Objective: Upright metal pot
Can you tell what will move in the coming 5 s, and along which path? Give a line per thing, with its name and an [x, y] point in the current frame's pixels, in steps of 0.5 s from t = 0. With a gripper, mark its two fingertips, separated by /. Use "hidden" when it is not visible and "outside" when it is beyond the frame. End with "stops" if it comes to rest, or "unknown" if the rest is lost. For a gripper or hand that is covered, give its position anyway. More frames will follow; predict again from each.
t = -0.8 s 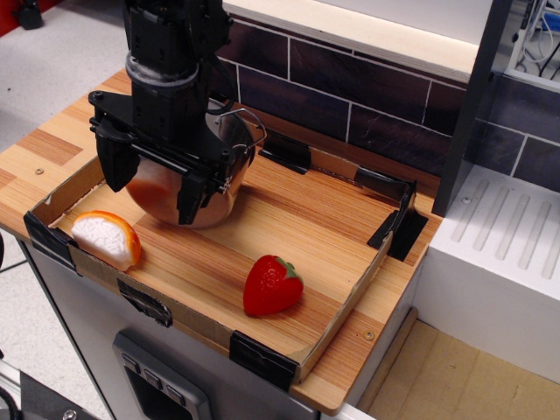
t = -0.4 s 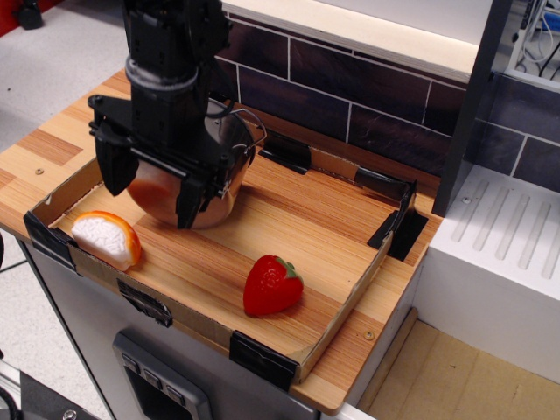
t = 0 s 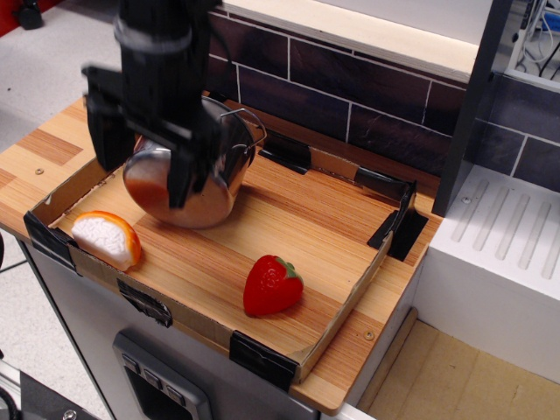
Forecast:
metal pot: [189, 162] [189, 162] [189, 162] [189, 162] [192, 162] [182, 160] [166, 157] [159, 156] [149, 127] [167, 123] [212, 140]
black robot gripper: [109, 170]/[176, 207] [147, 102]/[193, 135] [185, 35]/[211, 64] [189, 61]/[215, 88] [193, 89]/[219, 114] [198, 110]/[221, 136] [200, 123]/[223, 152] [207, 136]/[221, 152] [197, 114]/[207, 124] [206, 106]/[217, 115] [245, 117]/[257, 126]

